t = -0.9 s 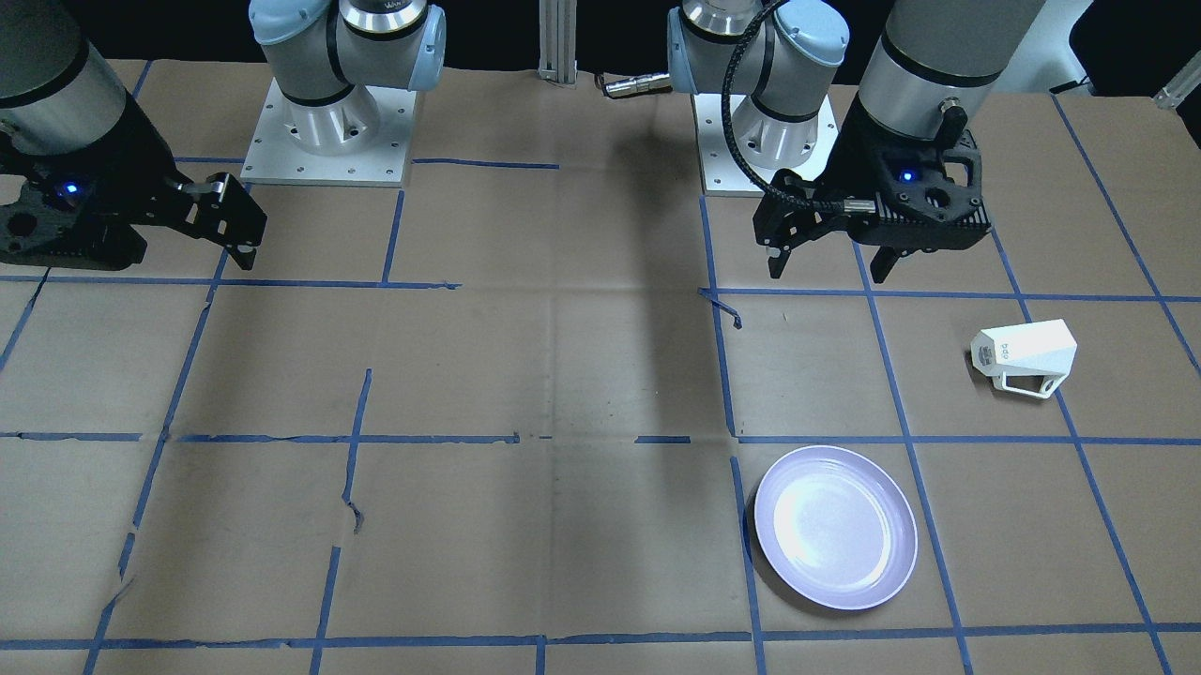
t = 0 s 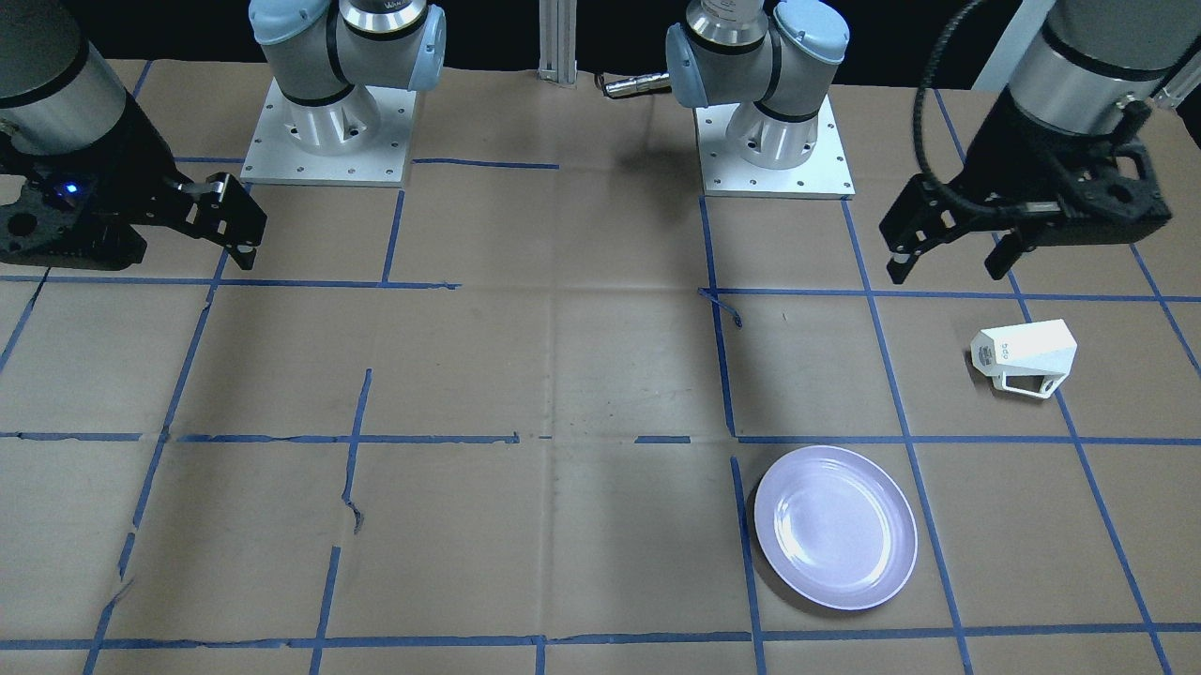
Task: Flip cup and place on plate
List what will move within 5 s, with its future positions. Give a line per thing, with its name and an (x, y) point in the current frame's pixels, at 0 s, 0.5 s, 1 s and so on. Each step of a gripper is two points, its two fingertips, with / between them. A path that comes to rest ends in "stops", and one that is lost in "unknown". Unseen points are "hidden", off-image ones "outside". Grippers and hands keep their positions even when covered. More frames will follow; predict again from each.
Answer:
white faceted cup with handle: (1025, 352) (1025, 352) (1025, 352) (1025, 352) (1025, 352) (1025, 352) (1026, 351) (1030, 348) (1034, 344) (1004, 356) (947, 409)
robot's left gripper: (983, 275)/(893, 279) (1104, 267)/(1018, 270) (1174, 280)/(1104, 273) (1172, 307)/(1122, 290) (1131, 334)/(1096, 306) (1084, 347)/(1061, 311) (1057, 343)/(1046, 316) (1055, 329)/(1053, 322) (1069, 316)/(1068, 314) (1015, 327)/(1013, 325) (926, 404)/(923, 403)

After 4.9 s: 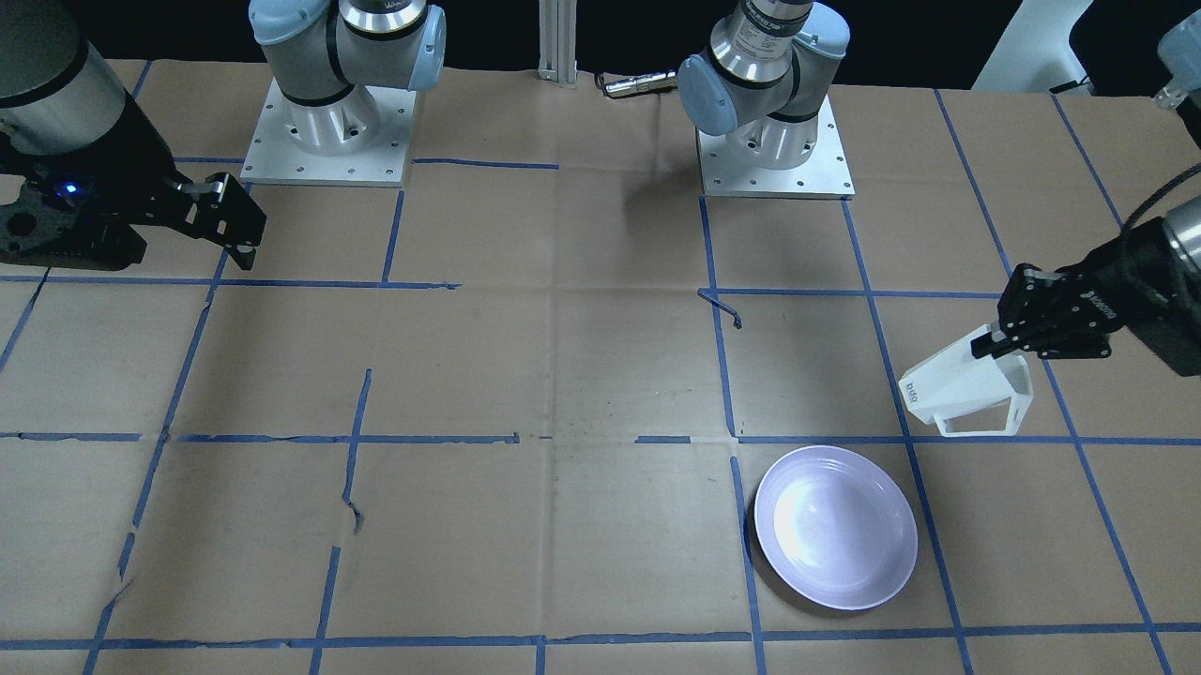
white faceted cup with handle: (965, 386) (888, 490) (870, 498) (856, 500) stops
robot's left gripper: (944, 386)/(941, 384) (872, 457)/(869, 456) (833, 475)/(831, 474) (831, 480)/(828, 479) (829, 483)/(826, 481) (833, 486)/(817, 478) (859, 485)/(789, 460) (851, 430)/(767, 410) (830, 336)/(740, 320) (835, 284)/(743, 270) (849, 276)/(755, 265)

